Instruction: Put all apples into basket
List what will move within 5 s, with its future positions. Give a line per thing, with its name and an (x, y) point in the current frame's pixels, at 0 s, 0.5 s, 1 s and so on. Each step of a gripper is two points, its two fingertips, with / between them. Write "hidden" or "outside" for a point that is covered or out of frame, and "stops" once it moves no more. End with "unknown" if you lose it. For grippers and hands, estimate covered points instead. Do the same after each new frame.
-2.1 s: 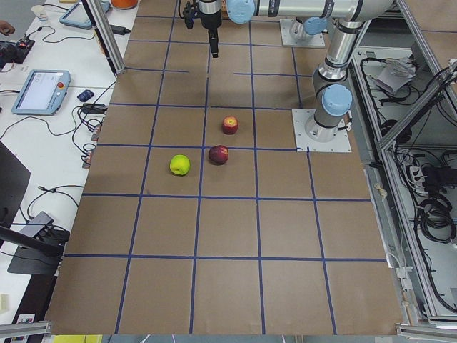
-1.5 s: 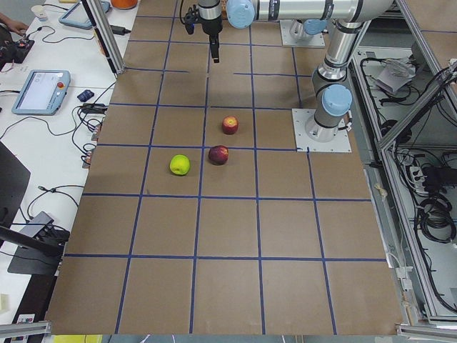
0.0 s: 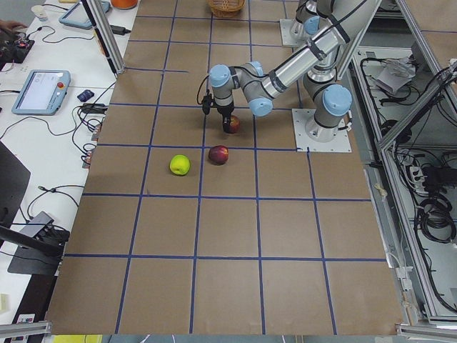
red-yellow apple: (231, 124) (228, 108) (226, 91) (224, 77) (221, 73) (219, 69) hidden hidden (218, 69) (215, 56) (210, 42)
dark red apple: (218, 155) (218, 155) (218, 155) (218, 155) (218, 155) (218, 155) (218, 155) (218, 155) (218, 155) (220, 145) (222, 135)
robot's left gripper: (229, 132)/(229, 117) (230, 134)/(230, 119) (226, 120)/(225, 107) (222, 80)/(221, 68) (218, 74)/(217, 63) (205, 70)/(204, 55) (199, 87)/(200, 72) (210, 143)/(214, 126) (209, 160)/(213, 143) (217, 161)/(219, 145) (219, 152)/(221, 137)
robot's right gripper: outside outside outside outside outside (214, 0)/outside (215, 30)/(217, 20) (218, 59)/(220, 48) (219, 73)/(219, 62) (217, 77)/(217, 67) (210, 57)/(210, 49)

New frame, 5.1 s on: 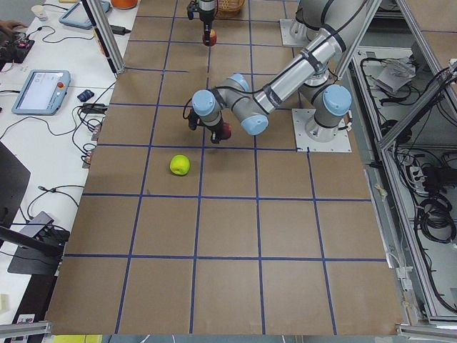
red-yellow apple: (209, 38) hidden hidden hidden (217, 1) (217, 1) (217, 1) (217, 1) hidden hidden hidden
dark red apple: (222, 131) (216, 100) (210, 70) (208, 69) (208, 69) (208, 69) (208, 69) (208, 69) (208, 69) (208, 69) (205, 55)
green apple: (180, 165) (180, 165) (180, 165) (180, 165) (180, 165) (180, 165) (180, 165) (180, 165) (179, 167) (178, 168) (183, 144)
robot's left gripper: (219, 139)/(220, 124) (217, 94)/(217, 82) (210, 77)/(209, 64) (210, 75)/(209, 60) (197, 79)/(196, 62) (194, 118)/(198, 101) (183, 150)/(193, 135) (178, 166)/(187, 151) (175, 173)/(185, 158) (171, 175)/(182, 160) (175, 174)/(185, 160)
robot's right gripper: (208, 46)/(208, 38) (209, 11)/(210, 3) outside outside outside outside (203, 12)/(201, 3) (201, 47)/(200, 38) (206, 67)/(204, 57) (208, 76)/(205, 66) (208, 75)/(205, 66)

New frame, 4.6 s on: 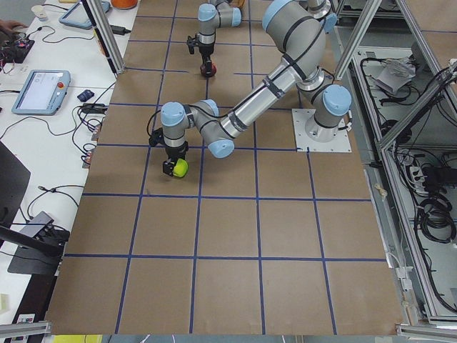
dark red apple: (208, 69) (204, 52) (200, 35) (198, 26) hidden hidden hidden hidden hidden hidden hidden
green apple: (178, 168) (185, 139) (192, 110) (198, 88) (203, 74) (206, 63) (206, 59) stops
robot's left gripper: (172, 175)/(182, 160) (176, 171)/(185, 159) (184, 124)/(192, 114) (199, 83)/(203, 72) (206, 69)/(208, 58) (203, 67)/(205, 53) (191, 63)/(191, 45) (196, 66)/(198, 50) (217, 64)/(218, 51) (224, 56)/(222, 41) (223, 49)/(220, 34)
robot's right gripper: (208, 77)/(206, 67) (207, 74)/(204, 65) (199, 52)/(197, 44) (198, 17)/(197, 9) outside outside outside outside outside (208, 17)/(208, 9) (200, 46)/(203, 37)

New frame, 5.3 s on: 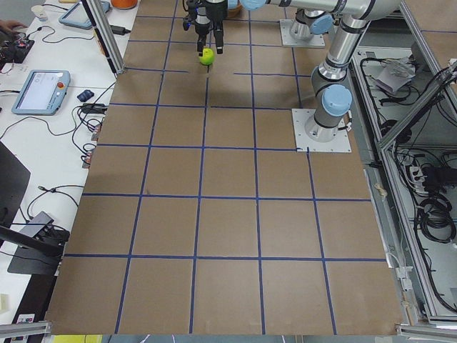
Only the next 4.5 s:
green apple: (206, 56) (207, 57) hidden hidden hidden (222, 4) hidden hidden hidden hidden
robot's left gripper: (220, 54)/(218, 40) (212, 59)/(211, 43) (212, 58)/(211, 43) (212, 57)/(211, 42) (211, 56)/(210, 41) (210, 55)/(210, 40) (213, 54)/(212, 38) (221, 55)/(220, 40) (227, 57)/(226, 42) (217, 64)/(216, 49)
robot's right gripper: (202, 57)/(205, 47) (204, 64)/(207, 55) (205, 63)/(207, 54) (199, 33)/(200, 25) (206, 3)/outside (218, 5)/outside outside outside outside outside

